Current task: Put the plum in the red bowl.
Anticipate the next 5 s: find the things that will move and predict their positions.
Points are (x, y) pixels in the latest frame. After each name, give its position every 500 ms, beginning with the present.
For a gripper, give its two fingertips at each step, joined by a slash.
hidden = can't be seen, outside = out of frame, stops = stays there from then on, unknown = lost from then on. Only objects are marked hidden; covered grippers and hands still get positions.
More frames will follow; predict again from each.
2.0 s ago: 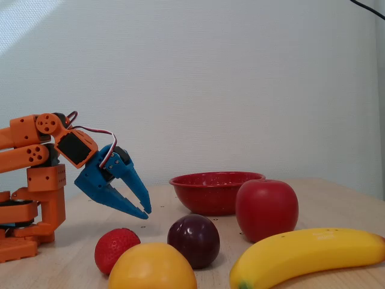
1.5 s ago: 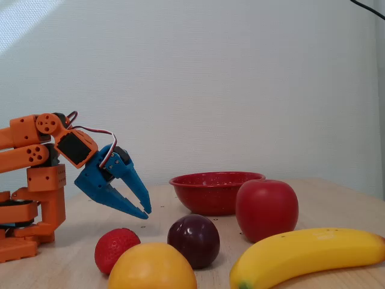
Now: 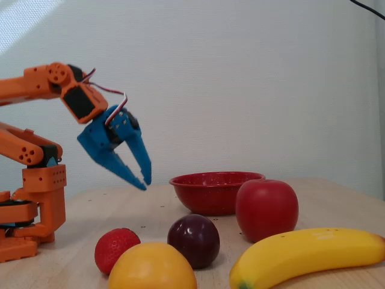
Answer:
dark purple plum: (194, 241) (194, 241) (194, 241) (194, 241) (195, 242) (196, 242) (197, 242) (197, 243) (195, 243) (194, 243) (183, 227)
blue robot gripper: (145, 189)/(149, 183) (151, 195)/(186, 185) (156, 201)/(222, 187) (164, 218)/(239, 209) (170, 235)/(248, 231) (167, 240)/(247, 237) (165, 244)/(246, 243) (163, 248)/(243, 249) (164, 248)/(232, 252) (165, 248)/(227, 253) (155, 233)/(215, 239)

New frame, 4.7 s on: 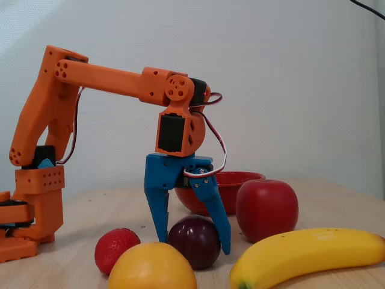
dark purple plum: (194, 243) (184, 201) (196, 145) (207, 135) (211, 149) (208, 193) (203, 190) (199, 191) (198, 191) (200, 190) (196, 191)
blue robot gripper: (165, 248)/(227, 253) (157, 209)/(216, 211) (174, 158)/(225, 148) (189, 149)/(230, 134) (197, 161)/(229, 149) (194, 166)/(230, 148) (197, 126)/(208, 121) (166, 117)/(173, 112) (141, 115)/(145, 110) (149, 153)/(152, 147) (167, 192)/(169, 186)

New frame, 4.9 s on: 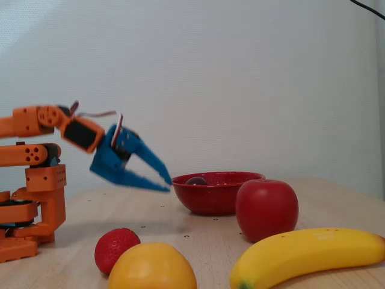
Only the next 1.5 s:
blue robot gripper: (168, 190)/(171, 184) (161, 200)/(163, 194) (153, 211)/(156, 205) (149, 217)/(152, 211)

